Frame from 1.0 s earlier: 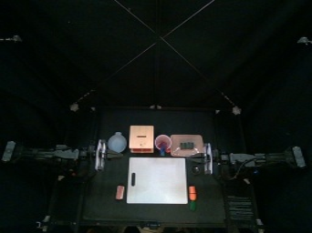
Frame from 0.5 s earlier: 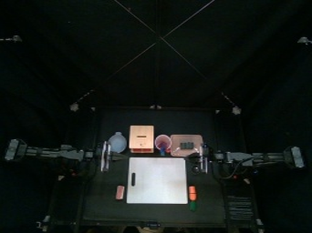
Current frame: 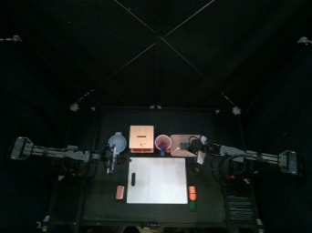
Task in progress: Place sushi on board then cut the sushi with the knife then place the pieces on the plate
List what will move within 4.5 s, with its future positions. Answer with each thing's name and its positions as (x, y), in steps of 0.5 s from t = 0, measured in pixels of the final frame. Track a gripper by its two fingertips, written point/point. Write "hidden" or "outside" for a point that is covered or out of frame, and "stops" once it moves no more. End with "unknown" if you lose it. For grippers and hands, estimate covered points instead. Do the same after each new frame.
dark green sushi roll: (187, 145) (187, 145) (187, 145) (187, 145) (186, 147) (185, 150) (184, 152) (181, 160) (176, 167) (169, 174)
robot's right gripper: (189, 150)/(189, 149) (187, 151)/(190, 141) (190, 150)/(191, 139) (190, 150)/(192, 141) (190, 151)/(192, 143) (188, 155)/(191, 148) (186, 160)/(190, 154) (184, 166)/(189, 160) (176, 173)/(183, 168) (164, 178)/(172, 176)

